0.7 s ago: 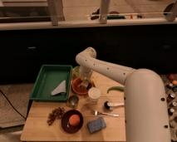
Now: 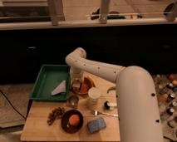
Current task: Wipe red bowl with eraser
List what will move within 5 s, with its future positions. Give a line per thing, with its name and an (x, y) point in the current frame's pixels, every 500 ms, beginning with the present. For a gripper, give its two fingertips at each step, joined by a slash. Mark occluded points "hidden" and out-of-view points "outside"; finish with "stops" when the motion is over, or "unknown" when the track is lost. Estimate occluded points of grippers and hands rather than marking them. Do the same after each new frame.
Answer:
small whiteboard eraser: (77, 85) (80, 90) (84, 89) (84, 86) (78, 85) (77, 87) (81, 89) (84, 90) (83, 87) (83, 86) (82, 86)
robot's right gripper: (77, 83)/(76, 83) (80, 88)/(79, 88) (87, 87)/(86, 87) (86, 83)/(85, 83) (79, 82)/(78, 82) (76, 85)/(75, 85) (81, 89)/(80, 88) (87, 87)/(86, 87) (86, 84)/(85, 83) (82, 83)/(81, 83) (82, 84)/(81, 83)

